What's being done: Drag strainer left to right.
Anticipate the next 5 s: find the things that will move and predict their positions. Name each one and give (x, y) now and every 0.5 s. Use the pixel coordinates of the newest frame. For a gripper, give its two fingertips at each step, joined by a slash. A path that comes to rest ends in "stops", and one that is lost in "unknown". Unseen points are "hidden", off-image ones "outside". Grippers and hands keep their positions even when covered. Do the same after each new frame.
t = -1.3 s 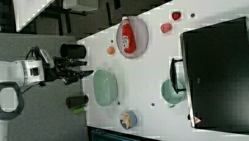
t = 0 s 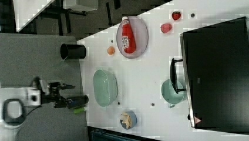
green oval strainer: (105, 88) (105, 88) (105, 88) (106, 87) (107, 87) (113, 86) (120, 85) (127, 83) (133, 83) (140, 83) (146, 84)
black two-finger gripper: (75, 87)/(73, 101) (88, 89)/(90, 103) (101, 87)/(104, 100) (105, 83)/(107, 97) (109, 80)/(111, 95) (116, 78)/(117, 93) (124, 76)/(125, 92) (132, 74)/(132, 91) (140, 73)/(140, 90) (148, 71)/(148, 89) (155, 70)/(156, 88)

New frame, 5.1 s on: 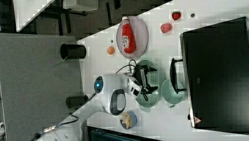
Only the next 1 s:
black two-finger gripper: (157, 70)/(158, 88) (121, 79)/(127, 96) (88, 87)/(98, 104)

